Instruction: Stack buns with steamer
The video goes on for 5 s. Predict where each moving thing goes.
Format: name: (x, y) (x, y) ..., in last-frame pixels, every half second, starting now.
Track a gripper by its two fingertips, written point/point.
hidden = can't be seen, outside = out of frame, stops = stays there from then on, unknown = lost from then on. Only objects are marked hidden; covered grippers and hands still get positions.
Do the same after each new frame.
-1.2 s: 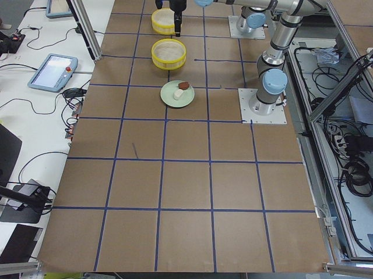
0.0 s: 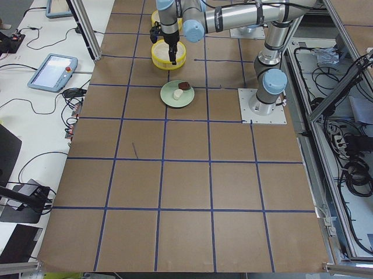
white bun: (178, 94) (178, 94) (178, 94) (174, 88) (167, 72) (161, 52) hidden hidden hidden hidden hidden
yellow steamer basket: (167, 21) (167, 21) (167, 21) (167, 21) (167, 21) (167, 21) (165, 18) (164, 14) (164, 23) (165, 34) (166, 42)
left gripper: (174, 65)/(174, 60) (175, 79)/(175, 74) (175, 93)/(176, 87) (172, 92)/(172, 87) (165, 74)/(166, 71) (161, 54)/(162, 50) (165, 57)/(166, 53) (169, 60)/(169, 56) (173, 70)/(174, 66) (177, 81)/(178, 77) (176, 85)/(177, 81)
right gripper: outside outside outside outside (167, 12)/(167, 8) (169, 14)/(169, 10) (167, 10)/(167, 7) (166, 6)/(166, 4) (167, 15)/(167, 12) (169, 25)/(169, 23) (171, 33)/(171, 30)

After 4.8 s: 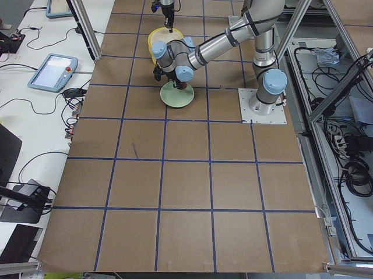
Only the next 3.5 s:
brown bun: (184, 85) (172, 74) (168, 70) hidden hidden hidden hidden (163, 44)
left gripper: (180, 88)/(181, 84) (170, 77)/(170, 73) (165, 68)/(165, 64) (163, 54)/(163, 50) (162, 41)/(162, 37) (168, 40)/(168, 35) (174, 38)/(175, 34) (180, 37)/(180, 33)
right gripper: (171, 33)/(171, 30) (172, 34)/(172, 32) (172, 33)/(172, 31) (171, 28)/(171, 25) (170, 24)/(170, 20) outside outside outside

